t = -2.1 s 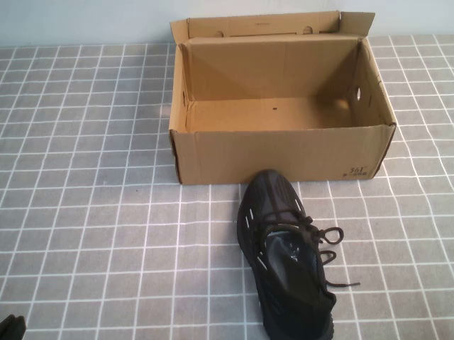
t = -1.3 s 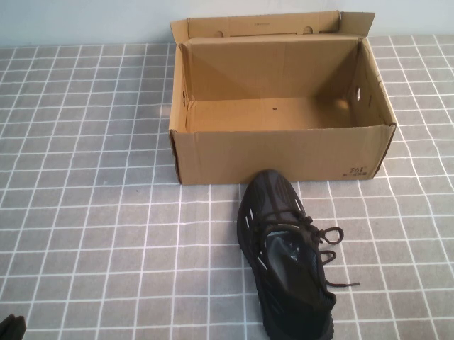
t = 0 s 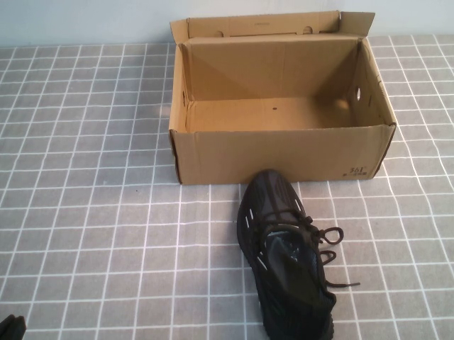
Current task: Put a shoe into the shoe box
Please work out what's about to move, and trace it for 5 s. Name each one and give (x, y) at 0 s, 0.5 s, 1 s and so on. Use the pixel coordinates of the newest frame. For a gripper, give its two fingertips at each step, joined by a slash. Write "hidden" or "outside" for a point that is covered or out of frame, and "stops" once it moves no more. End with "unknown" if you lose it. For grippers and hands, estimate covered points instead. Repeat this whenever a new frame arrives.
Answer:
black sneaker: (285, 256) (285, 256) (285, 256) (285, 256) (287, 247) (288, 238) (284, 222) (259, 183) (234, 145) (235, 112) (253, 83)
robot's left gripper: (19, 322)/(19, 322) (19, 322)/(19, 322) (19, 322)/(19, 322) (19, 322)/(19, 322) (19, 322)/(19, 322) (19, 322)/(19, 322) (19, 322)/(19, 322) (7, 305)/(7, 305) outside (16, 196)/(16, 196) (156, 68)/(156, 68)
robot's right gripper: outside (328, 242)/(328, 242) (297, 245)/(295, 202) (286, 239)/(283, 202) (288, 216)/(288, 213) (302, 195)/(303, 194) (324, 133)/(325, 132) (322, 121)/(323, 120) (282, 73)/(284, 72) (259, 39)/(260, 38) (293, 9)/(294, 9)

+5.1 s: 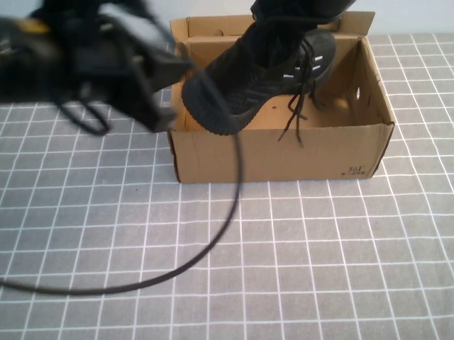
black sneaker: (257, 77) (258, 78) (260, 77) (270, 72) (273, 68) (272, 74) (259, 98) (247, 90) (235, 82) (228, 76) (242, 79)
brown cardboard shoe box: (279, 102) (279, 102) (279, 102) (279, 102) (279, 102) (279, 102) (277, 104) (273, 109) (269, 115) (266, 119) (266, 119)
robot's left gripper: (184, 61)/(184, 61) (223, 44)/(248, 92) (234, 41)/(262, 82) (232, 49)/(262, 85) (234, 54)/(253, 80) (234, 53)/(252, 79) (240, 66)/(241, 68) (243, 33)/(244, 34) outside (229, 4)/(230, 5) (244, 26)/(244, 27)
robot's right gripper: (295, 11)/(296, 11) (295, 14)/(296, 13) (293, 14)/(294, 14) (290, 14)/(291, 14) (284, 17)/(286, 17) (283, 18)/(284, 17) (271, 9)/(292, 3) outside outside outside outside

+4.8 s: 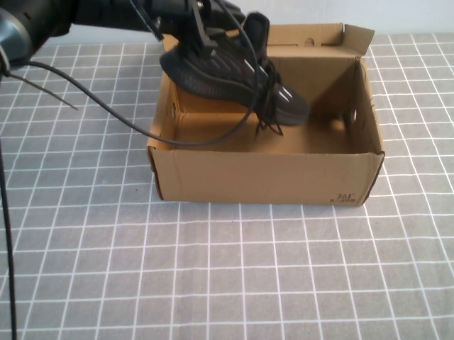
black sneaker: (236, 77) (251, 83) (270, 100) (267, 112) (264, 125) (264, 125) (264, 125) (264, 125) (275, 122) (278, 115) (276, 101)
brown cardboard shoe box: (266, 119) (266, 119) (266, 119) (276, 117) (278, 117) (278, 117) (278, 117) (278, 117) (282, 115) (283, 114) (285, 111)
robot's left gripper: (239, 16)/(239, 17) (253, 25)/(253, 26) (269, 39)/(269, 40) (261, 55)/(262, 57) (231, 27)/(251, 37) (250, 64)/(274, 71) (246, 81)/(268, 87) (248, 97)/(268, 101) (273, 91)/(274, 91) (282, 73)/(282, 73) (274, 55)/(274, 55)

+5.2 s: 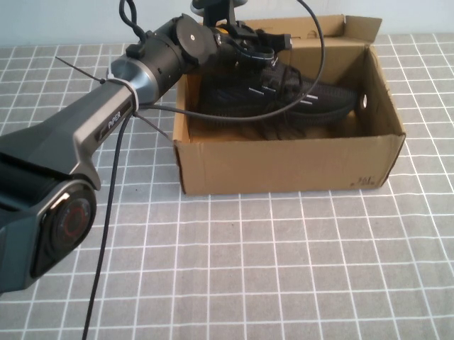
black sneaker: (275, 94) (278, 90) (275, 96) (272, 102) (270, 106) stops
robot's left gripper: (273, 43)/(273, 43) (276, 40)/(276, 40) (258, 54)/(282, 50) (251, 37)/(278, 36) (237, 10)/(238, 10) outside (62, 141)/(62, 141) (60, 279)/(60, 279) (75, 314)/(75, 314) stops

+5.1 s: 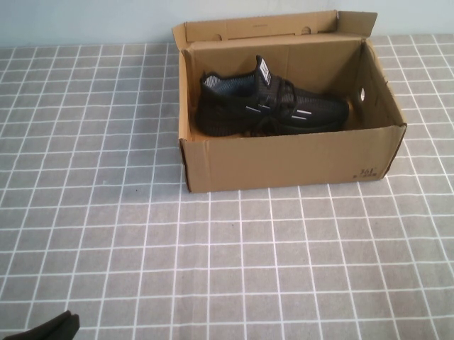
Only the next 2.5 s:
robot's left gripper: (76, 316)/(76, 316) (76, 318)/(76, 318) (76, 318)/(76, 318) (77, 319)/(77, 319) (22, 290)/(22, 290) outside

